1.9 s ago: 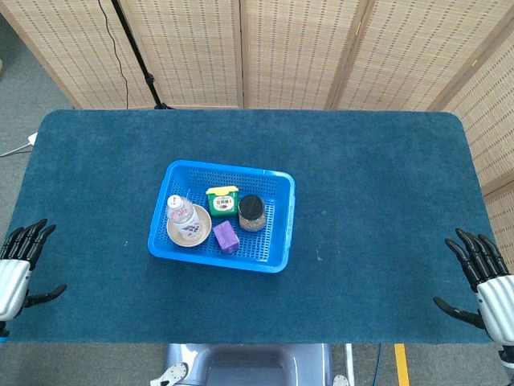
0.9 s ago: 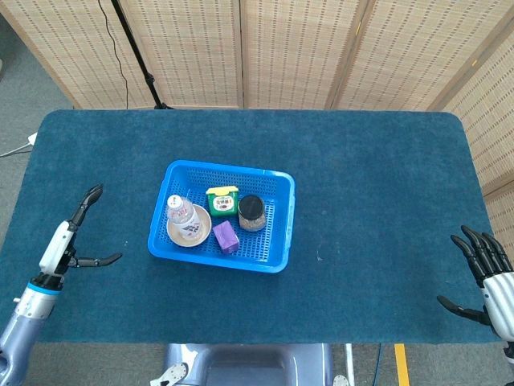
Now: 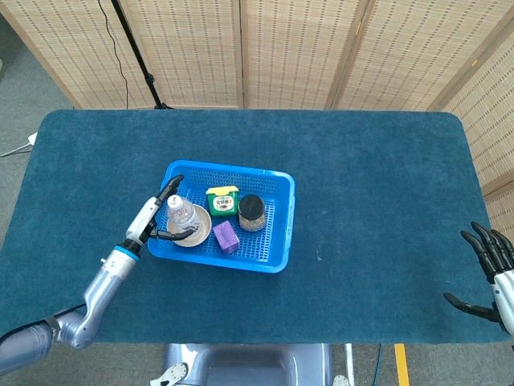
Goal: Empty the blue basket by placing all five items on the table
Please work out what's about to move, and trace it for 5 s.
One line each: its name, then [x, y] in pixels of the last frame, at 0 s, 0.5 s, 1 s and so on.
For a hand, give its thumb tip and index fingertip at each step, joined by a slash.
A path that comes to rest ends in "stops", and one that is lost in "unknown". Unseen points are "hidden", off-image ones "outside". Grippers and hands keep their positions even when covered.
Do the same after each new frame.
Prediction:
clear water bottle: [185, 218] [181, 215] [120, 186] [94, 162] [125, 156] [141, 153] [144, 151] stops
left robot hand: [194, 232]/[183, 177] [191, 217]/[190, 195] [130, 187]/[127, 166] [102, 160]/[96, 140] [128, 150]/[119, 124] [136, 147]/[118, 108] [145, 167]/[132, 112] [178, 212]/[194, 161] [219, 230]/[241, 191] [241, 230]/[267, 193] [250, 226]/[269, 196]
right robot hand: [444, 294]/[461, 232] [442, 295]/[458, 233] [434, 300]/[446, 238] [426, 302]/[434, 240] [425, 295]/[431, 235] [425, 291]/[431, 232] [426, 292]/[434, 232] [429, 292]/[439, 231] [434, 289]/[444, 227] [438, 285]/[451, 223] [440, 284]/[453, 223]

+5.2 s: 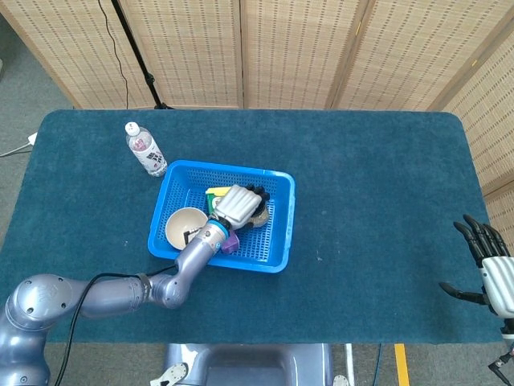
jar with black lid: [255, 210] [233, 201] [194, 189] [126, 204] [133, 218] [129, 216] stops
small purple box: [226, 237] [226, 237] [226, 237] [226, 237] [226, 237] [226, 237] [226, 237] [226, 237] [236, 236] [213, 226] [138, 240]
left robot hand: [252, 224]/[268, 198] [228, 213]/[244, 188] [187, 202]/[202, 175] [122, 216]/[134, 186] [128, 231]/[138, 179] [154, 239]/[177, 186] [196, 241]/[229, 199] [223, 246]/[253, 210] [230, 246]/[252, 226] [204, 236]/[221, 212] [128, 251]/[143, 227]
right robot hand: [440, 284]/[454, 223] [436, 288]/[448, 227] [430, 295]/[440, 233] [426, 302]/[433, 240] [425, 302]/[431, 240] [426, 300]/[433, 238] [431, 296]/[441, 234] [433, 293]/[444, 231] [433, 294]/[444, 232] [430, 298]/[440, 236] [427, 305]/[435, 243]

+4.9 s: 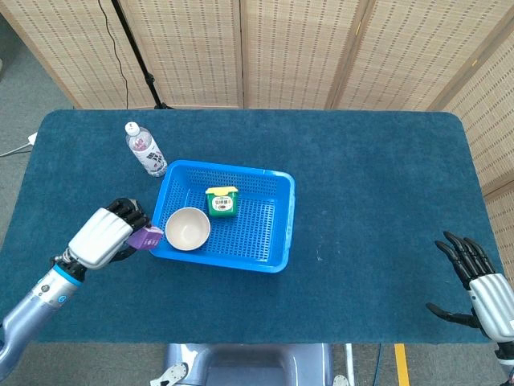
small purple box: [145, 237] [108, 253] [122, 248] [131, 247] stops
green tub with yellow lid: [222, 202] [222, 202] [222, 202] [222, 202] [222, 202] [222, 202] [222, 202] [222, 202] [222, 209] [219, 185] [315, 169]
left robot hand: [135, 249]/[150, 224] [100, 262]/[112, 239] [96, 266]/[104, 215] [65, 256]/[51, 198] [59, 258]/[42, 199] [59, 255]/[43, 197] [55, 253]/[39, 195] [55, 253]/[39, 197] [58, 253]/[42, 196] [65, 259]/[54, 202] [75, 268]/[70, 211]
right robot hand: [427, 305]/[435, 242] [425, 308]/[431, 245] [411, 300]/[409, 240] [375, 262]/[356, 207] [286, 245]/[251, 195] [244, 233]/[214, 186] [230, 233]/[201, 187] [230, 230]/[205, 187] [228, 226]/[210, 192] [222, 205]/[204, 167] [314, 191]/[300, 149]

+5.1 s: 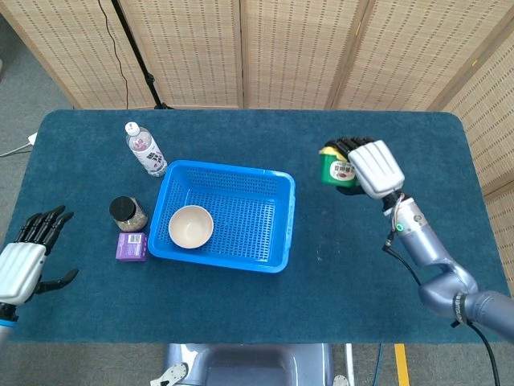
green tub with yellow lid: [339, 166] [346, 212] [341, 227] [338, 223] stops
beige bowl: [191, 227] [191, 227] [191, 227] [191, 227] [191, 227] [191, 227] [191, 227] [191, 227] [191, 227] [191, 220] [197, 197]
right robot hand: [337, 188]/[324, 146] [345, 216]/[326, 170] [301, 227]/[276, 178] [244, 233]/[216, 187] [226, 239]/[201, 206] [224, 250]/[199, 225] [216, 251]/[192, 227] [204, 251]/[183, 230] [204, 250]/[188, 238] [202, 239]/[197, 234] [210, 216]/[205, 210]

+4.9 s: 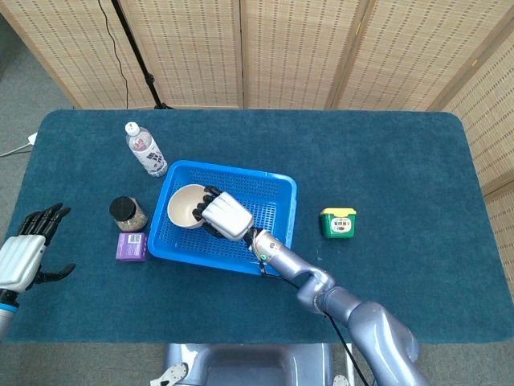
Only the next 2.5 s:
beige bowl: [190, 207] [224, 156] [326, 139] [333, 159] [329, 167] [322, 166]
left robot hand: [75, 265]/[70, 209] [79, 271]/[77, 215] [81, 274]/[81, 217] [83, 274]/[82, 218] [82, 276]/[81, 219] [67, 279]/[58, 223]
right robot hand: [203, 225]/[198, 220] [238, 180]/[234, 174] [331, 160]/[329, 152] [349, 186]/[339, 160] [345, 196]/[331, 156] [389, 226]/[381, 174]

